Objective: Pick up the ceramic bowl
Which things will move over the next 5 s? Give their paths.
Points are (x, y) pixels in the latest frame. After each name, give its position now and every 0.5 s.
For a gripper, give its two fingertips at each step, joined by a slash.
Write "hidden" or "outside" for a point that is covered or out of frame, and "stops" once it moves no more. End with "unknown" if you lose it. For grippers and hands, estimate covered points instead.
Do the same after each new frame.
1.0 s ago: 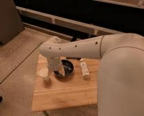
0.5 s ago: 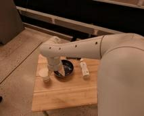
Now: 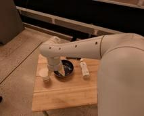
black ceramic bowl: (63, 69) (63, 69) (63, 69) (63, 69) (63, 69) (63, 69) (63, 69) (63, 69) (63, 69) (63, 69) (60, 68)
robot's right gripper: (50, 76)/(64, 75) (50, 76)/(64, 75) (50, 76)/(64, 75) (50, 70)/(64, 69) (53, 60)/(67, 59) (56, 60)/(70, 59) (65, 57)/(77, 60) (66, 63)/(77, 65) (64, 67)/(75, 69) (65, 71)/(75, 71) (69, 70)/(70, 70)

